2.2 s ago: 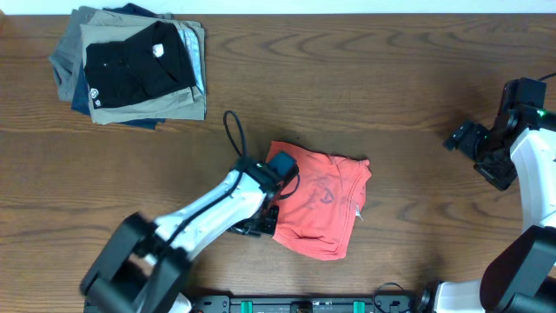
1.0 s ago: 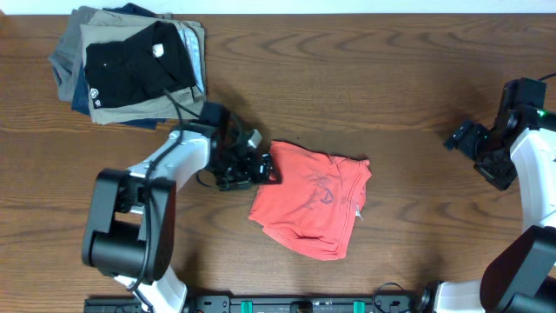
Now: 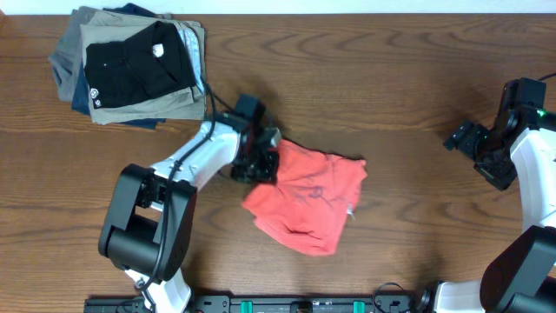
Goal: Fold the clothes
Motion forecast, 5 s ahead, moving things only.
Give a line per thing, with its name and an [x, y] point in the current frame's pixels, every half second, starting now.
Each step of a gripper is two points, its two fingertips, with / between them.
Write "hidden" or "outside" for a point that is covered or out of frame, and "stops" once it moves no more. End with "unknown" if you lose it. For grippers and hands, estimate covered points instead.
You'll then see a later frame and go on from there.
folded red T-shirt: [306, 196] [259, 113] [231, 85] [203, 57] [184, 51] [170, 47] [143, 48] [133, 54] stops
robot's left gripper: [273, 182]/[275, 182] [232, 99]/[234, 100] [193, 56]/[195, 56] [171, 46]/[173, 46] [142, 44]/[145, 44] [126, 38]/[128, 38] [94, 48]/[97, 47] [76, 64]/[107, 52] [90, 78]/[135, 60] [158, 151]/[203, 141] [193, 180]/[238, 180]

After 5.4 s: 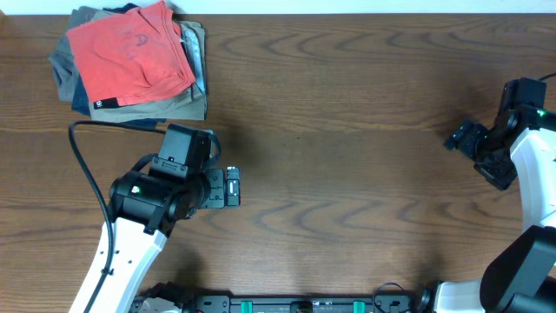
robot's left gripper: [191, 185]/[236, 185] [188, 191]/[233, 193] [173, 195]/[216, 197] [161, 182]/[204, 181] [151, 178]/[193, 174] stops
robot's right gripper: [451, 148]/[486, 177] [451, 148]/[487, 177] [451, 148]/[486, 177] [451, 148]/[486, 177] [451, 148]/[486, 177] [451, 148]/[487, 177] [451, 148]/[487, 177] [451, 148]/[487, 177] [465, 130]/[505, 162] [486, 143]/[532, 175] [454, 180]/[496, 203]

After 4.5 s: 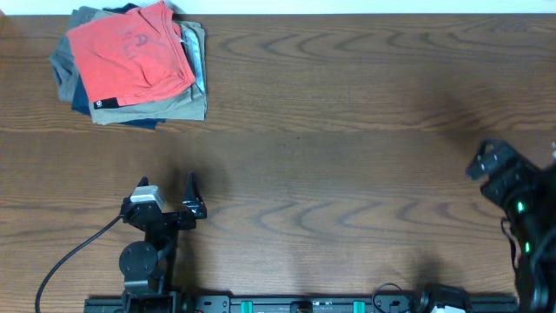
robot's right gripper: [486, 143]/[532, 175] [454, 180]/[496, 203] [414, 175]/[452, 182] [406, 176]/[443, 181] [406, 171]/[452, 168] [407, 173]/[452, 172] stops

